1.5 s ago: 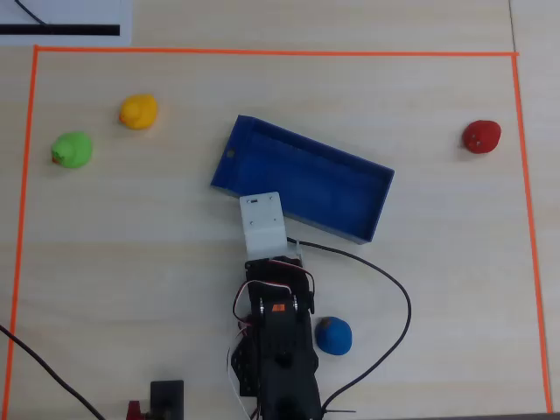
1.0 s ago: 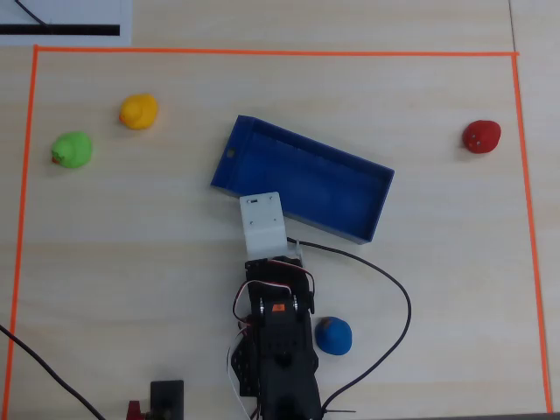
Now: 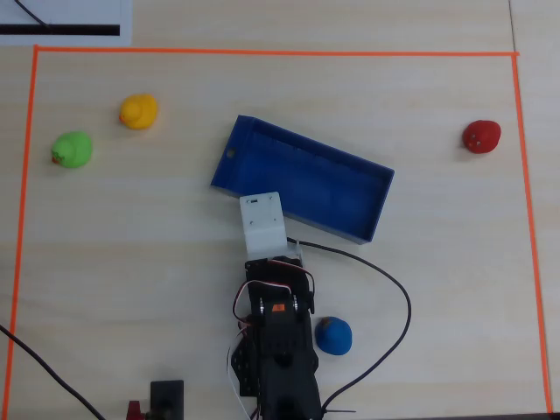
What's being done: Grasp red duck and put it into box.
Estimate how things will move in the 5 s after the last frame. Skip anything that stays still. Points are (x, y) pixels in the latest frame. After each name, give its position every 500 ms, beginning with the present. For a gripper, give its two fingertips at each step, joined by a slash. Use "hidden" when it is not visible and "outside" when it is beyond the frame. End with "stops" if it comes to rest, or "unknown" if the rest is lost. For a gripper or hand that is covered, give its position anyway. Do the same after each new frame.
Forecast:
gripper: (273, 261)/(271, 262) (273, 261)/(271, 262) (273, 261)/(271, 262) (277, 261)/(276, 261) (284, 258)/(283, 258) (323, 186)/(322, 186) (438, 65)/(435, 63) (488, 88)/(476, 73) (512, 118)/(498, 99) (506, 125)/(490, 104) (500, 130)/(483, 110)

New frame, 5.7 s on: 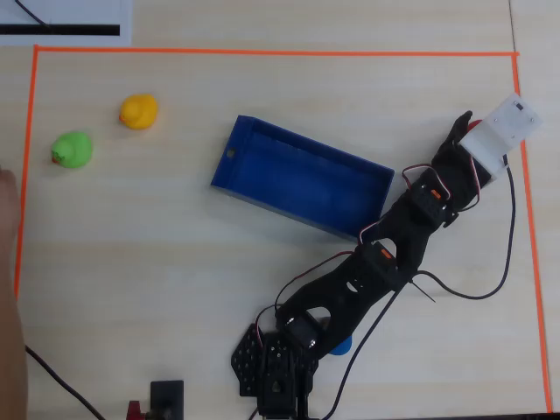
red duck: (481, 136) (481, 136) hidden hidden hidden hidden hidden hidden hidden (313, 196) (315, 196)
gripper: (497, 134)/(479, 114) (494, 135)/(478, 118) (493, 134)/(489, 130) (495, 131)/(492, 126) (462, 137)/(458, 132) (374, 155)/(369, 150) (336, 187)/(330, 184) (332, 180)/(327, 177) (335, 180)/(321, 172) (348, 158)/(331, 147) (277, 175)/(277, 175)

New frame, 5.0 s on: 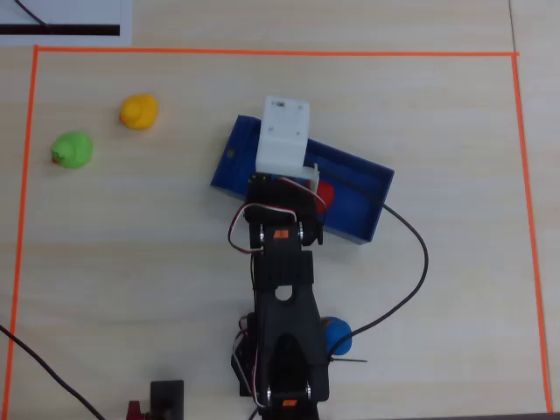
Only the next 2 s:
gripper: (277, 175)/(277, 175) (267, 242)/(267, 242) (270, 263)/(270, 263) stops

